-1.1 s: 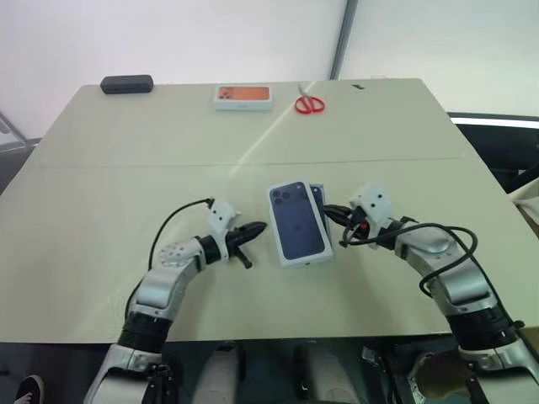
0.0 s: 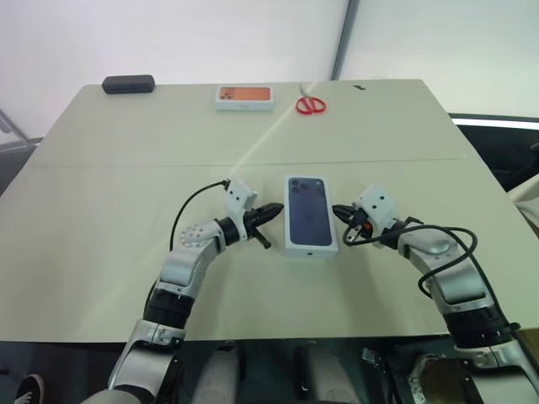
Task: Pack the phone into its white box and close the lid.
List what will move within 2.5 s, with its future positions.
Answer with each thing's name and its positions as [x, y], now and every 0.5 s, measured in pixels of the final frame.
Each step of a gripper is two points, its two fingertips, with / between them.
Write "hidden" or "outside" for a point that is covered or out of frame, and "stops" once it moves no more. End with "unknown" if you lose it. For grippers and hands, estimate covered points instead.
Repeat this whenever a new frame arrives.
left gripper: [284, 205]/[282, 208] [286, 208]/[284, 211] [282, 209]/[280, 213] [290, 180]/[288, 183] [292, 213]/[290, 217] [290, 212]/[288, 215]
right gripper: [332, 206]/[333, 210] [333, 208]/[334, 211] [333, 211]/[334, 215] [333, 194]/[333, 198] [321, 217]/[322, 220] [318, 215]/[318, 218]

